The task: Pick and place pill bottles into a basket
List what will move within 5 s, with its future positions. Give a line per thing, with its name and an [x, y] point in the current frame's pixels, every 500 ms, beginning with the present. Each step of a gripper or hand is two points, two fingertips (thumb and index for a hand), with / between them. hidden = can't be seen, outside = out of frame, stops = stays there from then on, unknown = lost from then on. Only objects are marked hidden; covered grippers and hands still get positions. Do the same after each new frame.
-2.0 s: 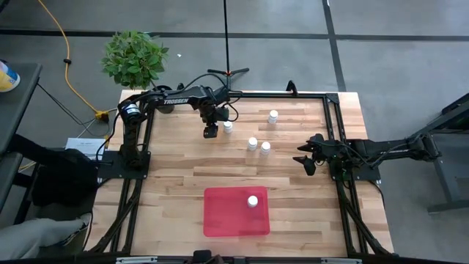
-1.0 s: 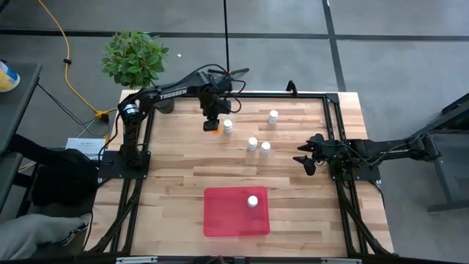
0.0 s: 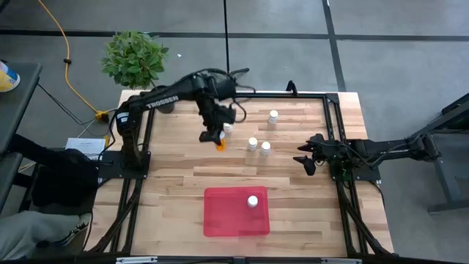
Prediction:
orange pill bottle with white cap: [220, 142] [229, 176] [236, 194] [239, 204] hidden hidden hidden hidden hidden hidden hidden
robot's left gripper: [222, 138]/[220, 147] [231, 170]/[227, 180] [237, 186]/[234, 198] [241, 198]/[237, 211] [247, 206]/[245, 219] [252, 205]/[252, 217] [254, 209]/[254, 221] [255, 211]/[255, 223] [257, 208]/[256, 225] [262, 207]/[260, 224] [267, 180]/[268, 198]

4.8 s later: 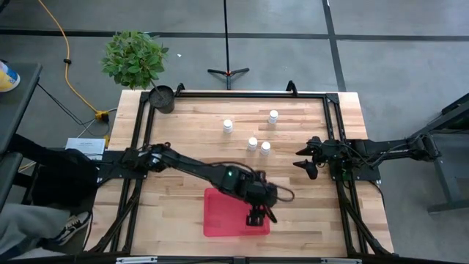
human hand: outside outside outside outside outside [1, 217]/[7, 220] [3, 221]/[12, 224] [5, 226]/[16, 227] [5, 225]/[16, 226] outside outside
robot's left gripper: [267, 192]/[266, 211] [261, 157]/[264, 175] [242, 131]/[246, 148] [237, 110]/[243, 125] [222, 80]/[230, 95] [213, 70]/[221, 83] [198, 62]/[207, 76] [204, 88]/[211, 100] [214, 98]/[220, 110] [216, 109]/[220, 121] [223, 115]/[227, 127]

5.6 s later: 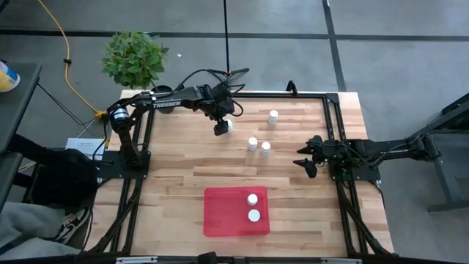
white pill bottle: [228, 126] [228, 126] [228, 126] [228, 126] [228, 126] hidden hidden hidden hidden [203, 95] [207, 127]
human hand: outside outside outside outside outside [1, 222]/[10, 224] [6, 228]/[17, 229] [10, 230]/[22, 231] [7, 228]/[19, 229] [4, 222]/[14, 224] outside
robot's left gripper: [225, 115]/[228, 127] [227, 116]/[230, 129] [227, 118]/[230, 130] [228, 119]/[231, 131] [229, 121]/[233, 131] [229, 123]/[231, 129] [235, 113]/[237, 120] [239, 100]/[242, 107] [228, 90]/[231, 98] [205, 86]/[207, 95] [201, 112]/[202, 122]

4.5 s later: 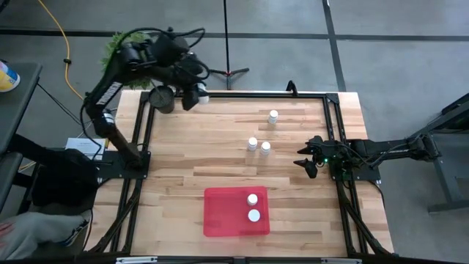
white pill bottle: [203, 95] [207, 127] [211, 159] [220, 189] [232, 197] [236, 203] [237, 209] [234, 211] [237, 215] stops
robot's left gripper: [205, 86]/[207, 95] [201, 112]/[202, 122] [206, 143]/[206, 155] [227, 181]/[228, 193] [237, 189]/[239, 199] [241, 195]/[243, 205] [239, 204]/[241, 213] [237, 208]/[239, 217] [240, 209]/[240, 219] [239, 211]/[240, 221] [244, 209]/[244, 219]

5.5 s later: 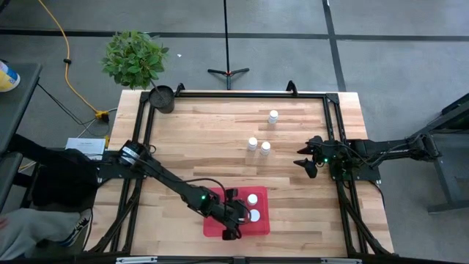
human hand: [1, 218]/[7, 220] [6, 227]/[17, 228] [12, 237]/[25, 238] [18, 245]/[32, 247] [20, 246]/[34, 249] [14, 238]/[26, 240] [8, 229]/[19, 231] [1, 221]/[10, 224] stops
robot's left gripper: [245, 213]/[244, 223] [247, 210]/[247, 227] [248, 205]/[249, 223] [246, 174]/[251, 192] [231, 133]/[239, 151] [201, 103]/[210, 121] [189, 89]/[194, 106] [193, 78]/[196, 93] [205, 77]/[210, 90] [221, 93]/[224, 104] [229, 102]/[229, 115]

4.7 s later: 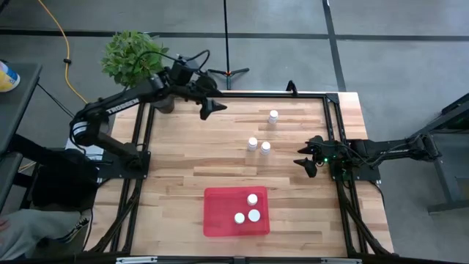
robot's left gripper: [224, 96]/[227, 109] [232, 108]/[232, 121] [243, 121]/[242, 133] [241, 122]/[241, 133] [242, 127]/[242, 143] [245, 132]/[244, 147] [249, 131]/[249, 146] [252, 132]/[252, 146] [252, 133]/[253, 148] [253, 135]/[254, 149] [255, 137]/[256, 146]

